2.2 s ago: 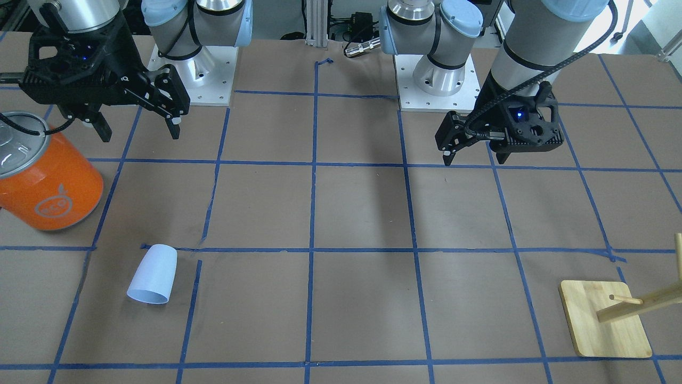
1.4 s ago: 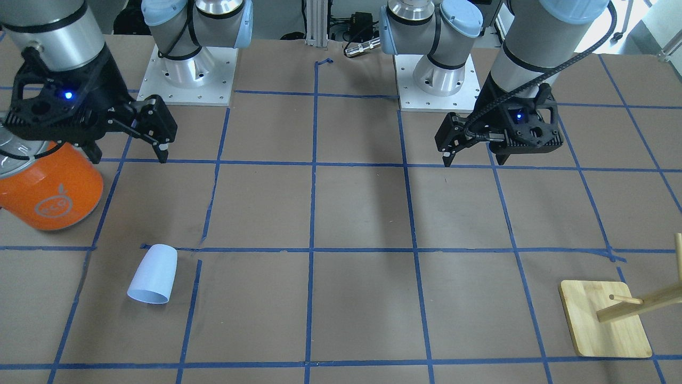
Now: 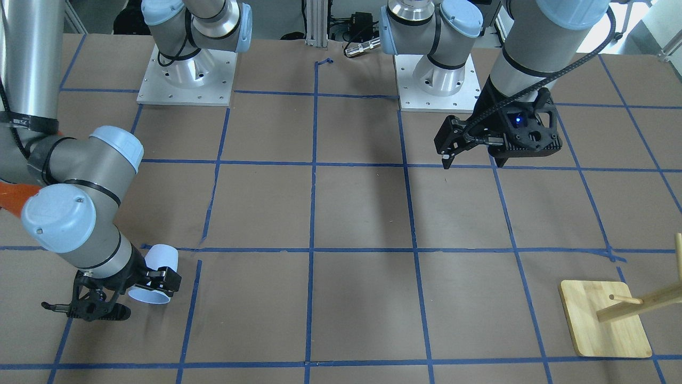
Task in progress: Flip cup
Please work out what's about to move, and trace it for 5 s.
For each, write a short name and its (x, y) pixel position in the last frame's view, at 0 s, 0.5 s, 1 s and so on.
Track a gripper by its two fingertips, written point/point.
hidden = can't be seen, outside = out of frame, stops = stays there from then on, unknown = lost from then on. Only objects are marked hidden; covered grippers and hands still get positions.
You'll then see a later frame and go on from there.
pale blue cup: (152, 274) (153, 274) (154, 274) (170, 270) (228, 255) (273, 245) (295, 245) (317, 245) (326, 247) (329, 248) (334, 248)
robot's left gripper: (495, 164)/(447, 166) (494, 165)/(446, 167) (495, 165)/(447, 167) (496, 166)/(448, 168) (497, 165)/(449, 167) (498, 165)/(450, 167) (506, 164)/(457, 167) (516, 167)/(469, 171) stops
robot's right gripper: (170, 292)/(126, 290) (175, 292)/(132, 289) (176, 291)/(136, 289) (174, 289)/(137, 288) (226, 266)/(186, 273) (318, 235)/(285, 253) (340, 221)/(324, 249) (343, 223)/(340, 253) (343, 230)/(343, 260) stops

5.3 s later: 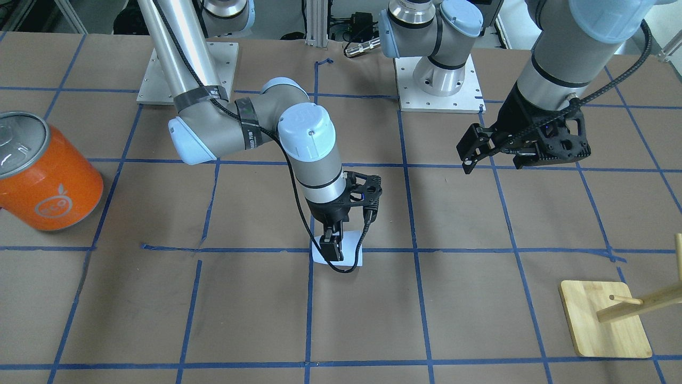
pale blue cup: (337, 249) (337, 249) (337, 249) (337, 249) (337, 249) (342, 251) (356, 259) (370, 266) (408, 278) (462, 294) (483, 299)
robot's left gripper: (513, 165)/(467, 170) (508, 173)/(463, 177) (448, 209)/(410, 206) (396, 233)/(363, 227) (368, 238)/(338, 231) (356, 239)/(333, 233) (345, 244)/(336, 244) (358, 260)/(356, 260) (419, 276)/(417, 276) (459, 290)/(457, 290) (477, 295)/(475, 295)
robot's right gripper: (344, 221)/(339, 257) (301, 204)/(277, 241) (241, 151)/(198, 180) (187, 131)/(131, 148) (165, 136)/(100, 146) (160, 148)/(92, 155) (161, 149)/(94, 155) (163, 150)/(101, 147) (168, 145)/(105, 143) stops

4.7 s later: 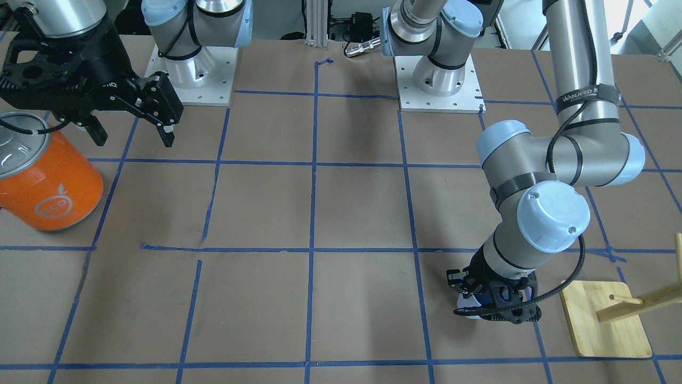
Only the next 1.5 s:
robot's left gripper: (467, 293)/(465, 293) (483, 295)/(474, 295) (507, 266)/(468, 267) (525, 190)/(474, 194)

